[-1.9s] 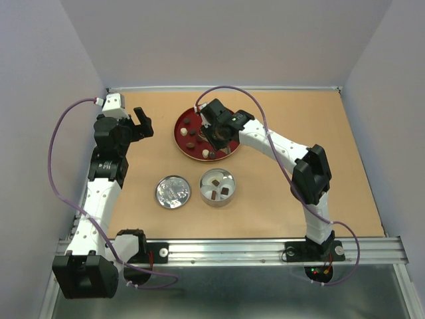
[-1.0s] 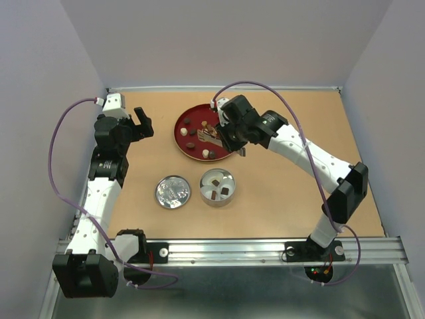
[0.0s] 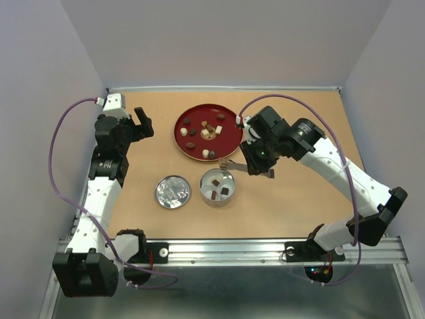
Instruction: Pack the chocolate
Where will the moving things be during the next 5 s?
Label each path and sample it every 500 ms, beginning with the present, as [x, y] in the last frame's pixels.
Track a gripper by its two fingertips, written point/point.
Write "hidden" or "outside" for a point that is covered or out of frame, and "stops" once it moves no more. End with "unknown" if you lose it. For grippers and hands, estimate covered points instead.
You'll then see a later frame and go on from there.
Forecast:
metal tongs: [246, 169] [247, 173] [248, 176] [248, 178] [236, 156] [217, 145] [209, 141] [209, 146] [207, 151] stops
dark square chocolate: [223, 167] [226, 175] [228, 183] [230, 190] stops
robot's right gripper: [249, 173]/[253, 170] [251, 185]/[256, 182] [251, 186]/[258, 182] [250, 184]/[257, 180] [238, 159]/[246, 156] [216, 144]/[224, 140] [213, 144]/[220, 140] [211, 150]/[218, 145] [209, 155]/[216, 150] stops

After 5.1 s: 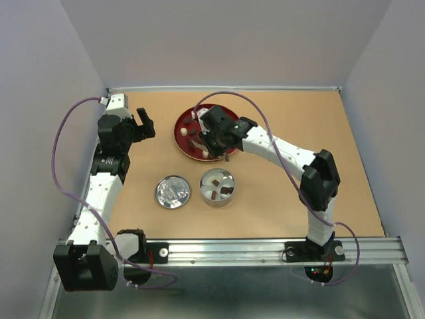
metal tongs: [210, 150] [216, 150] [236, 171] [238, 191] [235, 193] [232, 180] [233, 163] [221, 150] [220, 144] stops
brown oval chocolate: [191, 144] [194, 142] [209, 165] [212, 191] [213, 196] stops
robot's right gripper: [212, 153]/[215, 150] [221, 155]/[225, 152] [238, 177]/[242, 174] [241, 196]/[245, 193] [238, 198]/[245, 193] [235, 186]/[241, 182] [236, 167]/[243, 162] [222, 155]/[228, 150] [221, 147]/[227, 142] [221, 147]/[226, 142] [219, 146]/[223, 143]

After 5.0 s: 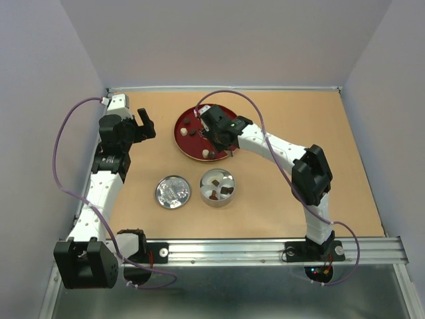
metal tongs: [217, 142] [219, 141] [227, 142] [242, 161] [240, 175] [238, 179] [235, 178] [233, 171] [229, 154] [226, 139] [229, 134]
white square chocolate: hidden [203, 131] [204, 131] [217, 154] [214, 170] [214, 177] stops
robot's right gripper: [219, 146]/[223, 143] [221, 142]/[225, 139] [232, 149]/[237, 146] [245, 167]/[249, 164] [243, 180]/[246, 177] [241, 185]/[244, 182] [237, 184]/[243, 180] [237, 183]/[243, 178] [233, 152]/[239, 147] [230, 141]/[237, 137] [230, 138]/[238, 135]

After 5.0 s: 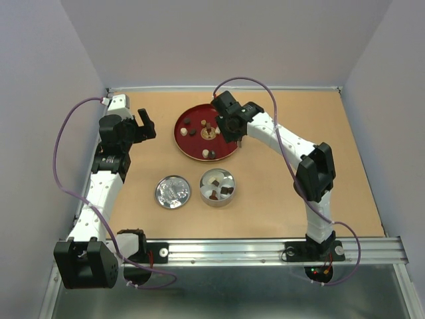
metal tongs: [229, 134] [227, 132] [228, 134] [227, 137] [229, 138] [235, 149] [243, 163] [247, 174] [248, 178] [245, 173] [231, 148]
white rectangular chocolate: [218, 130] [218, 130] [218, 130] hidden [220, 134] [220, 145] [221, 160] [225, 173] [226, 179] stops
robot's right gripper: [230, 138]/[238, 135] [226, 135]/[234, 132] [227, 137]/[235, 134] [227, 140]/[233, 137] [229, 140]/[233, 138] [234, 137]/[238, 135] [245, 167]/[250, 165] [251, 180]/[255, 178] [249, 183]/[255, 180] [246, 178]/[252, 174] [231, 151]/[239, 147]

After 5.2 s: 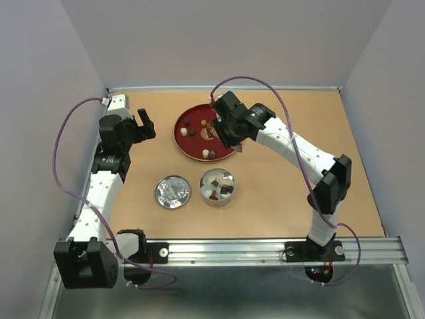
metal tongs: [226, 138] [219, 132] [218, 133] [217, 135] [219, 135] [225, 136] [225, 156] [230, 170] [234, 184] [235, 190] [233, 190]
brown rectangular chocolate: [209, 127] hidden hidden hidden hidden [209, 125] [203, 148] [206, 164] [209, 181] [210, 189] [210, 190]
robot's right gripper: [226, 143]/[234, 139] [219, 136]/[227, 131] [220, 138]/[227, 133] [219, 141]/[226, 136] [221, 140]/[225, 137] [227, 137]/[232, 134] [230, 161]/[234, 158] [240, 183]/[244, 180] [239, 194]/[243, 191] stops

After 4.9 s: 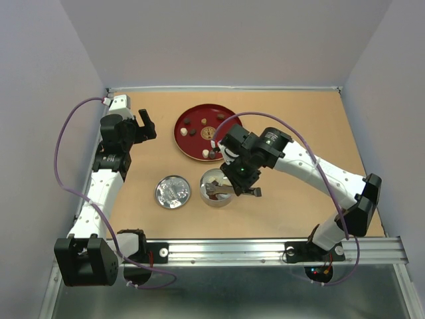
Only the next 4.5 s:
metal tongs: [233, 190] [234, 189] [232, 185] [230, 165] [221, 146] [215, 137] [214, 134] [213, 130] [216, 130] [219, 135]
robot's right gripper: [236, 195]/[240, 192] [236, 194]/[241, 190] [235, 190]/[242, 185] [234, 173]/[240, 169] [217, 147]/[223, 143] [213, 133]/[220, 129] [216, 135]/[222, 131] [213, 134]/[219, 130] [215, 134]/[219, 131] [224, 126]/[229, 123]

